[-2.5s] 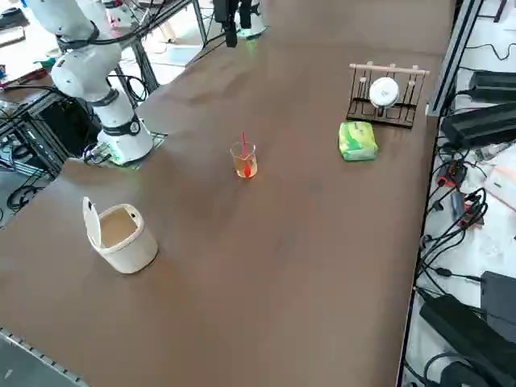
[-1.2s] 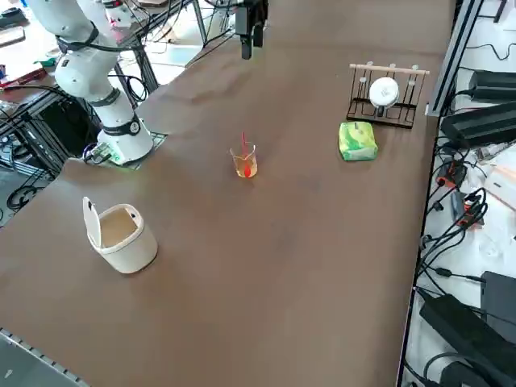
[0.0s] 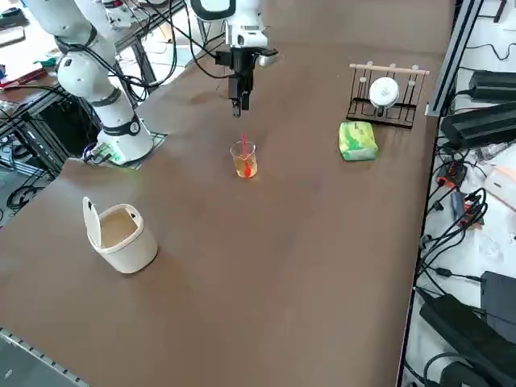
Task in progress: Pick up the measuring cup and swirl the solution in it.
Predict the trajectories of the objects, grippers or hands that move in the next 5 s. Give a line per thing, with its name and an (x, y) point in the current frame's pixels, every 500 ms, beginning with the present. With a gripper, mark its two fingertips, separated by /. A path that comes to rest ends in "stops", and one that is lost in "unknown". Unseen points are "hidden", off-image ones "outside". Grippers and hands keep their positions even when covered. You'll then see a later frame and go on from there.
gripper: (237, 117)/(245, 111) (238, 128)/(244, 123) (239, 136)/(245, 131) (240, 139)/(245, 134) (240, 141)/(244, 136) (240, 142)/(243, 139) (241, 142)/(243, 140) (242, 141)/(243, 140) stops

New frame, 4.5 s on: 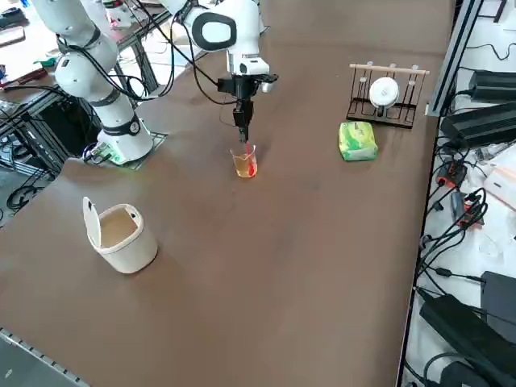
gripper: (244, 141)/(245, 141) (245, 140)/(245, 140) (242, 140)/(242, 140) (238, 134)/(238, 134) (236, 135)/(236, 135) (235, 142)/(235, 142) (244, 142)/(244, 142) (247, 135)/(247, 134) (239, 134)/(239, 134) (234, 141)/(234, 140) (242, 142)/(242, 142)

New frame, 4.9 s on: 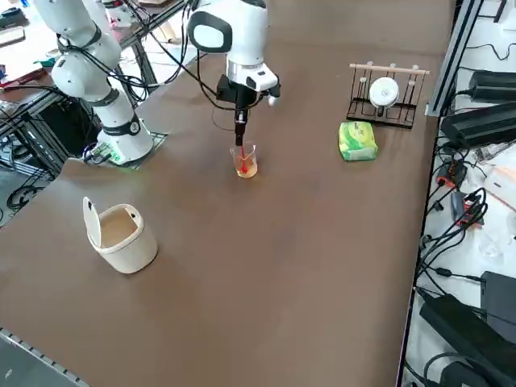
red plastic spoon: (244, 157) (249, 150) (251, 146) (246, 150) (241, 154) (241, 157) (251, 155) (247, 150) (240, 146) (243, 150) (247, 154)
gripper: (239, 143)/(239, 142) (248, 136)/(248, 136) (247, 129)/(247, 129) (242, 131)/(242, 131) (236, 140)/(236, 139) (237, 144)/(237, 144) (250, 142)/(250, 141) (244, 137)/(244, 136) (236, 131)/(236, 131) (236, 134)/(236, 134) (241, 143)/(241, 142)

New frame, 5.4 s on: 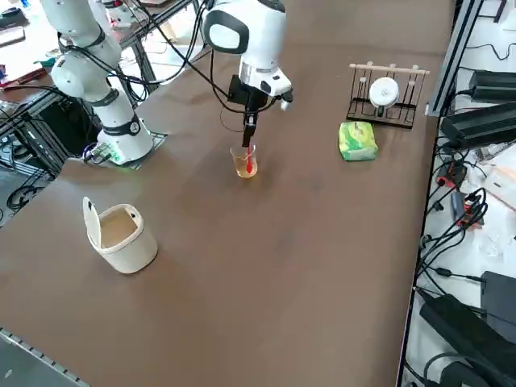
gripper: (245, 144)/(245, 143) (250, 141)/(250, 141) (248, 138)/(248, 138) (247, 137)/(247, 137) (244, 139)/(244, 138) (243, 138)/(243, 137) (241, 139)/(246, 133) (247, 134)/(254, 124) (258, 110)/(266, 99) (256, 83)/(264, 67) (249, 54)/(260, 38)

